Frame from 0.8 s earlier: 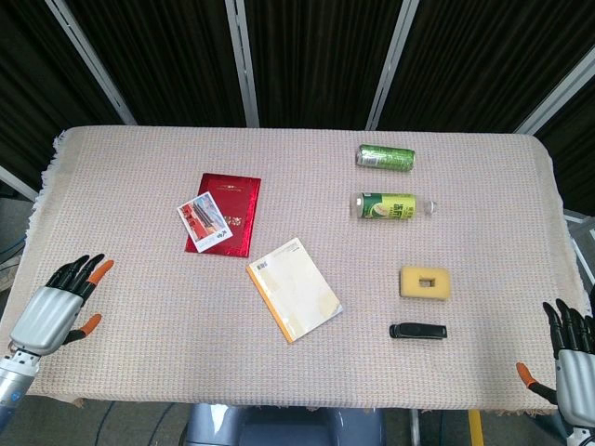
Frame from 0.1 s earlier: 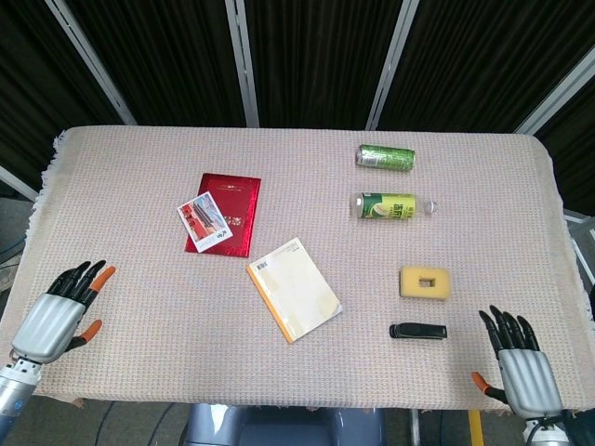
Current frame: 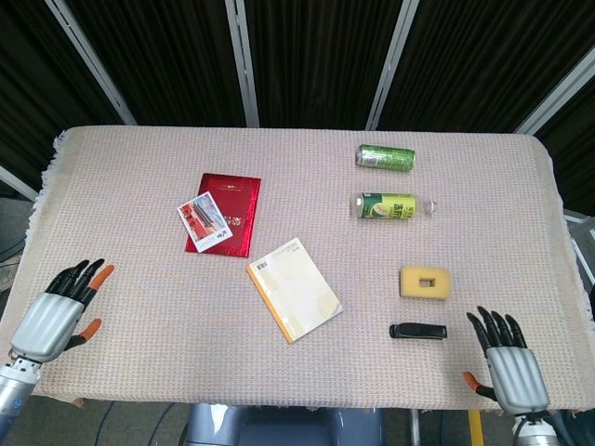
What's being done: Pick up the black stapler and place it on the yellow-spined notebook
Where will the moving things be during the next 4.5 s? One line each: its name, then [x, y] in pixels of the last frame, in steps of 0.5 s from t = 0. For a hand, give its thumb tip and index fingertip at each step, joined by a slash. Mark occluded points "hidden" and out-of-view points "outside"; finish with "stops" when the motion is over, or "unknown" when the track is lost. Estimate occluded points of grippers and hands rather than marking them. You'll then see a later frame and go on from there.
black stapler: [418, 331] [418, 331] [418, 331] [421, 336] [416, 340] [385, 334] [347, 323] [321, 313] [306, 306] [307, 299]
left robot hand: [99, 320]/[113, 266] [97, 317]/[110, 262] [98, 316]/[111, 262] [100, 318]/[113, 264] [101, 319]/[114, 264] [99, 316]/[112, 262] [96, 311]/[107, 256] [93, 306]/[103, 251] stops
right robot hand: [465, 373]/[468, 313] [420, 358]/[420, 316] [405, 348]/[405, 319] [412, 347]/[412, 324] [410, 349]/[409, 326] [380, 344]/[376, 319] [341, 334]/[334, 308] [315, 324]/[306, 299] [297, 314]/[288, 287] [293, 303]/[282, 260]

